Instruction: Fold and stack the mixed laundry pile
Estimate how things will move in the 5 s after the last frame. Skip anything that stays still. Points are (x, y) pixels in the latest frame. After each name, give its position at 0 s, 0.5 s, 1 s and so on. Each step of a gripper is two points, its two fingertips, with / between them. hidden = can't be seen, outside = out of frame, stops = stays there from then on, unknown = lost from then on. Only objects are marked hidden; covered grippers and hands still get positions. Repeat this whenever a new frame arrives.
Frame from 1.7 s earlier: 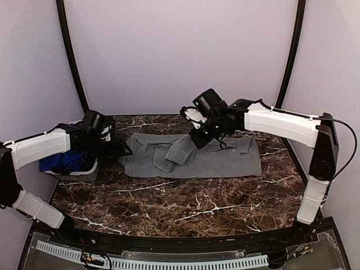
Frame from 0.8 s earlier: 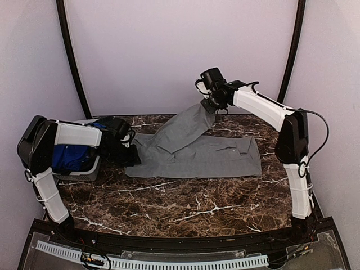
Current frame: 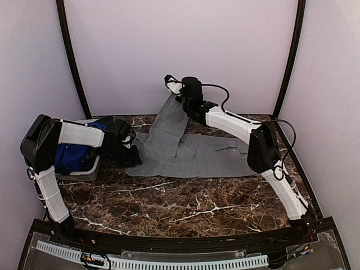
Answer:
grey long-sleeved shirt: (189, 151) (191, 153) (192, 155) (192, 155) (192, 155) (191, 168) stops
robot's left gripper: (135, 165)/(142, 163) (136, 165)/(142, 163) (137, 165)/(144, 162) (138, 149)/(148, 147) (140, 169)/(149, 169) (135, 174)/(147, 174) (155, 129)/(168, 127) (165, 132)/(175, 129) (173, 135)/(177, 134) (173, 117)/(173, 117) (199, 137)/(200, 137)
robot's right gripper: (186, 85)/(186, 85) (172, 111)/(172, 111) (187, 112)/(194, 107) (202, 139)/(209, 136) (212, 162)/(218, 161) (214, 176)/(221, 174) (215, 152)/(224, 151) (217, 156)/(226, 155) (220, 158)/(229, 157) (225, 151)/(234, 151) (238, 140)/(246, 142)

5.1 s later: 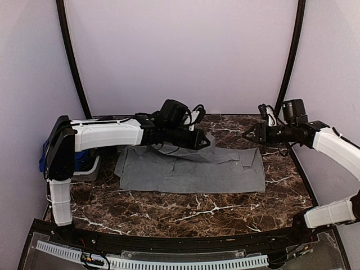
robot's left gripper: (208, 144)/(209, 144) (218, 165)/(223, 166) (225, 165)/(231, 169) (212, 158)/(222, 164) (232, 182)/(240, 188) (212, 164)/(221, 170) (195, 144)/(206, 149) (181, 139)/(194, 143) (164, 140)/(177, 142) stops
robot's right gripper: (242, 136)/(250, 139) (243, 145)/(251, 148) (240, 150)/(248, 153) (240, 159)/(247, 162) (243, 159)/(251, 163) (239, 169)/(245, 172) (234, 179)/(240, 182) (234, 176)/(234, 176) (236, 160)/(237, 160) (232, 176)/(238, 178) (231, 177)/(232, 177)

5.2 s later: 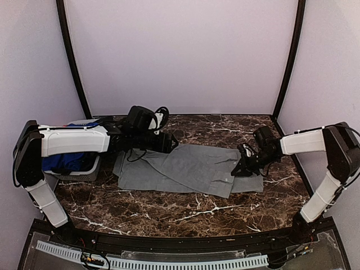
grey long-sleeved shirt: (190, 169) (190, 169) (190, 169) (190, 168) (193, 168) (188, 178) (189, 178) (190, 177) (190, 174) (189, 174) (189, 170)
robot's left gripper: (164, 141)/(177, 143) (161, 141)/(175, 143) (156, 144)/(171, 145) (151, 166)/(164, 166) (159, 153)/(169, 153) (166, 142)/(176, 142) (154, 150)/(164, 149) (168, 155)/(176, 154) (168, 146)/(180, 146) (157, 153)/(169, 153) (151, 156)/(167, 156)
robot's right gripper: (232, 174)/(232, 174) (234, 154)/(235, 154) (235, 162)/(235, 162) (231, 154)/(239, 154) (229, 162)/(236, 163) (207, 185)/(214, 185) (210, 175)/(215, 175) (209, 187)/(213, 188) (211, 164)/(216, 165) (213, 163)/(217, 164) (210, 152)/(213, 153)

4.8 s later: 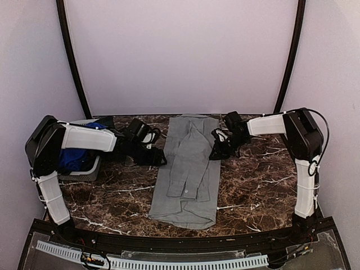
grey long-sleeved shirt: (188, 172) (191, 165) (191, 165) (191, 165) (191, 165) (191, 166) (192, 167) (192, 169) (193, 166) (193, 152) (193, 147)
robot's left gripper: (153, 163)/(166, 163) (143, 150)/(161, 148) (145, 182)/(157, 180) (150, 212)/(158, 210) (159, 213)/(165, 211) (158, 216)/(163, 215) (157, 213)/(163, 212) (162, 215)/(162, 214) (164, 199)/(165, 199) (171, 154)/(171, 154) (171, 142)/(171, 142)
robot's right gripper: (211, 159)/(213, 159) (215, 142)/(220, 143) (228, 149)/(234, 151) (225, 199)/(231, 202) (217, 207)/(220, 208) (219, 208)/(220, 208) (221, 209)/(221, 210) (222, 208)/(223, 208) (221, 197)/(222, 197) (220, 151)/(220, 151) (215, 142)/(215, 142)

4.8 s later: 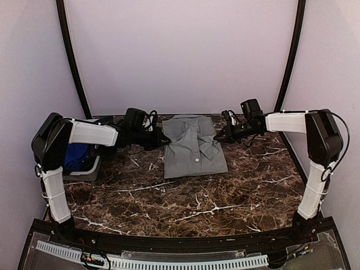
robot's left gripper: (170, 142)/(171, 142) (166, 141)/(171, 138) (156, 137)/(166, 132) (158, 144)/(168, 140) (156, 144)/(168, 140) (157, 143)/(168, 140) (156, 143)/(168, 140) (157, 142)/(169, 139) (156, 142)/(168, 139) (157, 143)/(168, 140) (157, 145)/(169, 142)
robot's right gripper: (214, 139)/(215, 140) (213, 136)/(217, 139) (219, 138)/(222, 140) (208, 156)/(209, 157) (198, 146)/(202, 148) (197, 145)/(198, 147) (194, 144)/(196, 149) (188, 128)/(190, 133) (205, 130)/(209, 132) (211, 137)/(214, 139) (212, 140)/(213, 140)

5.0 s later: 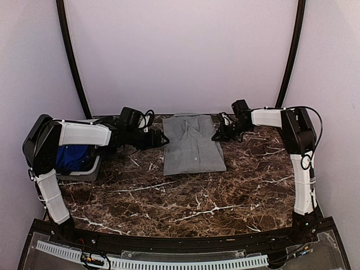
grey long-sleeved shirt: (193, 146) (195, 145) (196, 145) (196, 146) (197, 160) (198, 166) (194, 167) (191, 168) (191, 168) (191, 168) (189, 175)
robot's left gripper: (157, 145)/(169, 142) (160, 147)/(171, 145) (174, 150)/(186, 146) (188, 167)/(198, 161) (181, 184)/(191, 178) (192, 164)/(203, 160) (181, 171)/(191, 167) (176, 167)/(192, 179) (176, 193)/(181, 212) (184, 197)/(185, 208) (185, 207)/(185, 208)
robot's right gripper: (212, 140)/(212, 140) (216, 137)/(216, 137) (213, 126)/(219, 130) (200, 156)/(204, 162) (200, 176)/(204, 181) (206, 159)/(209, 163) (206, 160)/(209, 163) (211, 162)/(215, 165) (187, 161)/(189, 161) (188, 174)/(188, 175) (186, 182)/(186, 182)

